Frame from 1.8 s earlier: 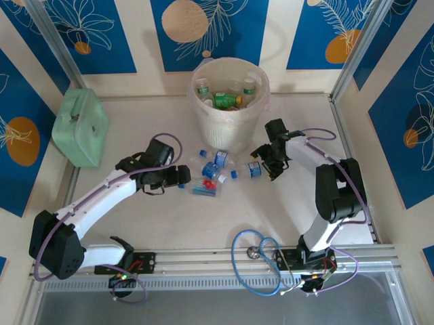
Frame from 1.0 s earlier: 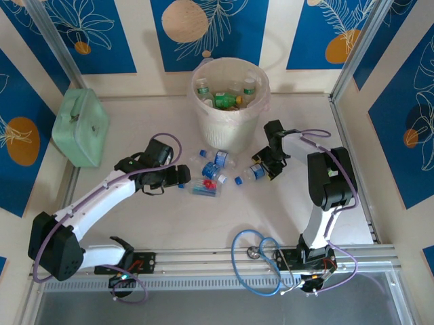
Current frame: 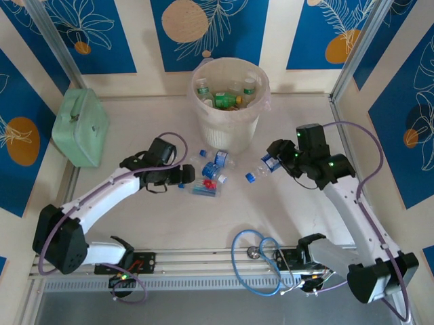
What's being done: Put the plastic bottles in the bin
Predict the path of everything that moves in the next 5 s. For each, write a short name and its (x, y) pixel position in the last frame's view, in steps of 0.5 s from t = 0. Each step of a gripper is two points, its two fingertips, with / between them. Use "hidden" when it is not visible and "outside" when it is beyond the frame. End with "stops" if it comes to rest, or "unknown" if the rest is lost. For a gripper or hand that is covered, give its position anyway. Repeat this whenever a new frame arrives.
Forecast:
small blue-capped water bottle: (267, 166) (265, 137) (247, 92) hidden hidden hidden hidden hidden hidden hidden hidden
square bottle with red flower label: (201, 187) (201, 187) (201, 187) (201, 187) (202, 187) (204, 189) (209, 195) (210, 194) (210, 192) stops
robot's left gripper: (170, 178)/(191, 176) (179, 172)/(198, 172) (174, 174)/(194, 174) (173, 174)/(193, 175) (179, 171)/(199, 174) (188, 175)/(206, 180) (198, 190)/(214, 197) (198, 185)/(215, 198) (202, 188)/(215, 198) (203, 192)/(214, 202) (198, 187)/(214, 201)
robot's right gripper: (272, 151)/(283, 161) (269, 109)/(280, 119) (251, 72)/(261, 82) (244, 66)/(257, 79) (257, 91)/(271, 103) (274, 141)/(288, 152) (277, 143)/(291, 154) (278, 144)/(292, 156) (282, 145)/(295, 158) (286, 144)/(298, 157) (289, 143)/(301, 157)

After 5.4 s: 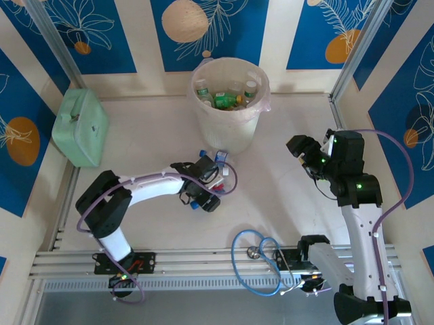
square bottle with red flower label: (212, 191) (212, 188) (218, 163) (220, 107) (225, 83) (235, 90) (231, 96) (225, 102) stops
robot's left gripper: (199, 191)/(213, 205) (205, 192)/(214, 201) (211, 168)/(222, 178) (216, 92)/(232, 97) (215, 72)/(231, 72) (210, 72)/(230, 71) (174, 97)/(196, 97) (171, 155)/(185, 149) (187, 154)/(197, 148) (194, 153)/(201, 147) (197, 156)/(203, 149)
robot's right gripper: (291, 143)/(302, 157) (292, 143)/(303, 157) (295, 143)/(305, 157) (293, 146)/(303, 159) (286, 156)/(296, 169) (281, 156)/(292, 169) (263, 159)/(276, 169) (256, 162)/(269, 171) (259, 165)/(272, 174) stops

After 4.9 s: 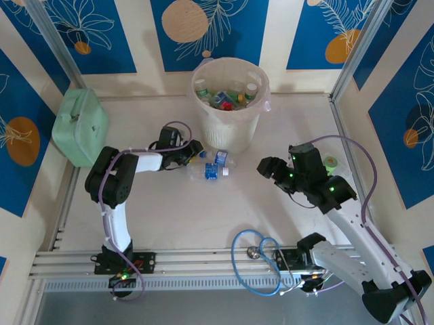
white-capped bottle with blue label: (207, 171) (210, 179) (213, 188) (216, 196) (218, 196) (216, 192) (215, 192) (214, 194) (215, 197) (217, 200) (220, 193)
small blue-capped water bottle: (218, 158) (223, 161) (228, 164) (233, 167) stops
robot's left gripper: (196, 156)/(203, 150) (202, 157)/(208, 150) (212, 170)/(218, 164) (213, 184)/(225, 180) (201, 177)/(216, 177) (194, 188)/(208, 189) (198, 191)/(211, 192) (198, 193)/(211, 193) (199, 195)/(216, 200) (207, 204)/(218, 211) (208, 196)/(217, 202)
robot's right gripper: (261, 167)/(274, 176) (262, 168)/(276, 177) (263, 167)/(276, 176) (260, 168)/(275, 178) (246, 178)/(262, 188) (234, 180)/(247, 190) (230, 178)/(241, 188) (225, 178)/(236, 187) (232, 167)/(244, 179) (261, 175)/(272, 188) (261, 173)/(271, 186)

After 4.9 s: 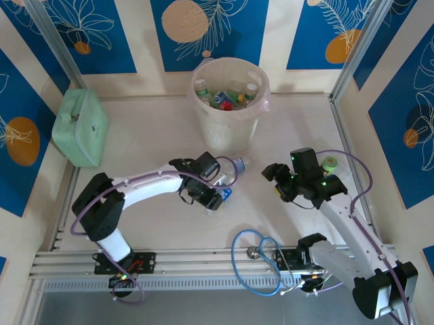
white-capped bottle with blue label: (219, 196) (223, 185) (224, 184) (224, 184) (228, 177) (241, 106) (239, 79) (232, 83) stops
robot's left gripper: (208, 199)/(217, 206) (210, 186)/(219, 195) (211, 185)/(219, 195) (211, 186)/(219, 196) (206, 179)/(222, 197) (194, 164)/(213, 182) (193, 173)/(212, 189) (201, 172)/(219, 189) (217, 163)/(232, 182) (211, 155)/(226, 167) (212, 159)/(224, 165)
robot's right gripper: (265, 175)/(275, 188) (239, 164)/(251, 174) (234, 161)/(245, 170) (235, 162)/(241, 167) (242, 158)/(246, 162) (266, 91)/(269, 96) (262, 68)/(264, 74) (254, 60)/(260, 74) (276, 93)/(283, 104) (278, 167)/(286, 177) (277, 169)/(285, 181)

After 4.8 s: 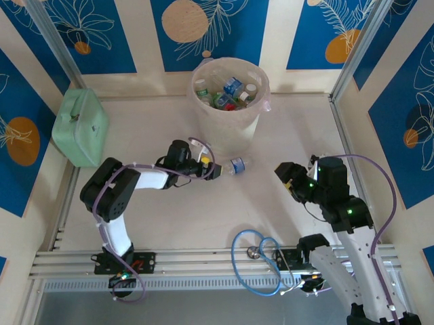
small blue-capped water bottle: (233, 167) (233, 167) (236, 168) (239, 172) (242, 175) (242, 175) (243, 175) (243, 175) (251, 170) (266, 112) (267, 85)
robot's left gripper: (210, 161)/(222, 168) (216, 160)/(227, 165) (217, 167)/(229, 172) (231, 188)/(240, 194) (222, 173)/(233, 184) (169, 150)/(193, 155) (169, 157)/(191, 160) (171, 157)/(191, 161) (171, 157)/(190, 160) (169, 157)/(188, 159) (165, 155)/(184, 157)
robot's right gripper: (277, 169)/(285, 181) (278, 168)/(286, 179) (278, 166)/(287, 177) (278, 166)/(286, 177) (257, 178)/(269, 186) (238, 183)/(251, 186) (238, 187)/(250, 189) (241, 190)/(248, 191) (246, 189)/(252, 190) (264, 147)/(270, 149) (246, 85)/(252, 88)

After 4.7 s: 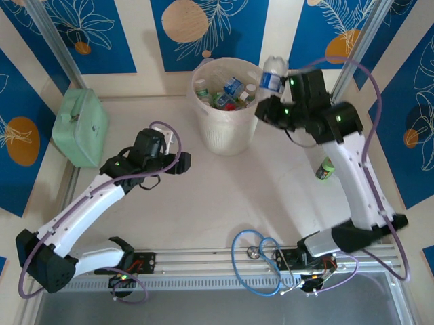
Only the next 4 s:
small blue-capped water bottle: (272, 84) (263, 86) (254, 88) stops
robot's left gripper: (167, 155)/(187, 158) (164, 155)/(183, 157) (163, 156)/(182, 157) (158, 153)/(180, 155) (127, 151)/(154, 151) (117, 166)/(142, 165) (122, 157)/(146, 157) (123, 155)/(147, 154) (126, 154)/(149, 154)
robot's right gripper: (260, 112)/(266, 114) (244, 89)/(250, 92) (243, 92)/(256, 99) (256, 99)/(275, 105) (289, 173)/(316, 179) (293, 173)/(318, 177) (281, 155)/(303, 158) (278, 152)/(300, 154) (278, 152)/(300, 153)

